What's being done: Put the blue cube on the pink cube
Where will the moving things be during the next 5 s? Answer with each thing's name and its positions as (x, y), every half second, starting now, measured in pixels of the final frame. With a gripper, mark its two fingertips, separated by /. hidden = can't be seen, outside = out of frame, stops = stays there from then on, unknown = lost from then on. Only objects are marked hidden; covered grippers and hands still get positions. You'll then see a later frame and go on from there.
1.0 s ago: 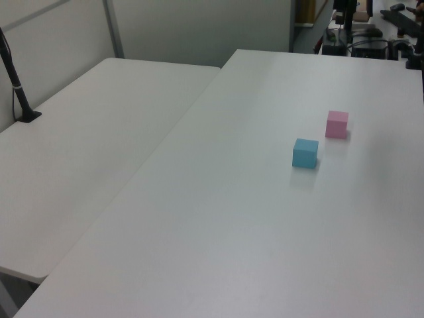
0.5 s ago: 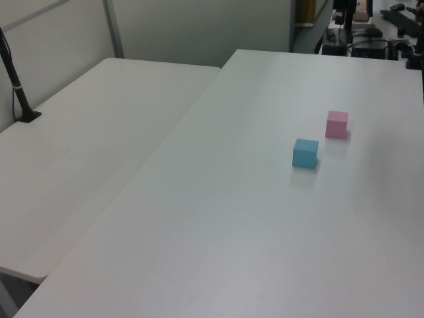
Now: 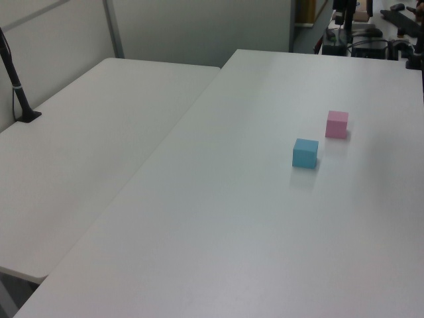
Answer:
blue cube: (305, 153) (305, 153) (305, 153) (305, 153) (305, 153) (304, 148) (315, 126) (333, 106) (340, 106) stops
gripper: (351, 14)/(340, 25) (348, 30)/(350, 41) (335, 79)/(335, 92) (316, 124)/(311, 141) (309, 138)/(304, 155) (304, 149)/(301, 159) (315, 113)/(311, 123) (335, 101)/(332, 111) (340, 101)/(337, 110) (341, 97)/(335, 114) (345, 67)/(337, 83)

